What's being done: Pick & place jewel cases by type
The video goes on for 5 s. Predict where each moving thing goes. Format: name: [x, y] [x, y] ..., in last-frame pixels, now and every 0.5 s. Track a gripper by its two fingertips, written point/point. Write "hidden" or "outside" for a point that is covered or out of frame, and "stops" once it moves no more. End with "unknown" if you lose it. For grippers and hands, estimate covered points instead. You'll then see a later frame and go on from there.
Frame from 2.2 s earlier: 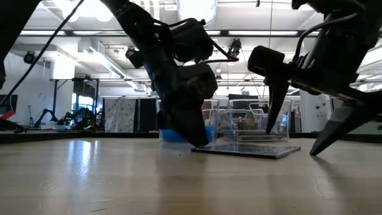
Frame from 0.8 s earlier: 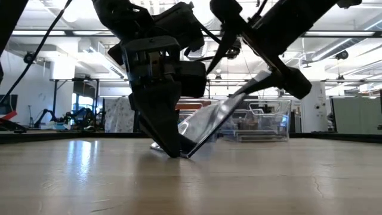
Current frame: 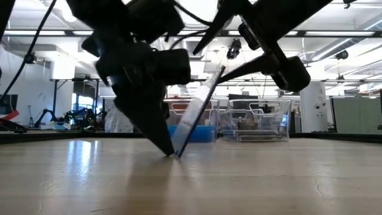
clear slim jewel case with black edge: [197, 112] [201, 117] [202, 119] [218, 80] [256, 60] [254, 75] [238, 106] [245, 119] [252, 131] stops
robot's left gripper: [172, 152]/[171, 149] [167, 152]/[167, 149] [164, 150]/[165, 147] [136, 125]/[137, 122] [129, 84]/[131, 78] [135, 69]/[137, 62] [135, 69]/[137, 62] [134, 70]/[136, 63] [134, 70]/[136, 64] [152, 46]/[152, 38] [126, 11]/[124, 3]
robot's right gripper: [195, 57]/[214, 83] [200, 84]/[218, 105] [213, 103]/[216, 106] [226, 86]/[226, 87] [277, 42]/[278, 42] [266, 63]/[266, 63] [247, 93]/[248, 93] [254, 100]/[262, 105] [278, 60]/[288, 63] [263, 6]/[267, 16] outside

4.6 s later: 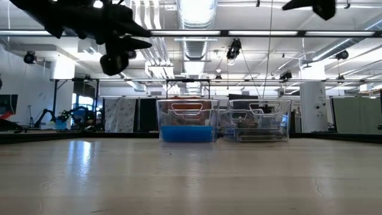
robot's left gripper: [152, 42]/[152, 35] [118, 8]/[116, 1] [83, 17]/[79, 9] [90, 59]/[88, 52] [87, 55]/[85, 48] [90, 52]/[86, 47] [91, 53]/[88, 49] stops
robot's right gripper: outside/[278, 10] outside [302, 9]/[298, 22] [301, 59]/[300, 68] [301, 70]/[300, 78] [301, 70]/[300, 78] [301, 70]/[300, 78] [301, 70]/[300, 78] [302, 70]/[300, 79] [304, 56]/[300, 67] [311, 45]/[303, 53]

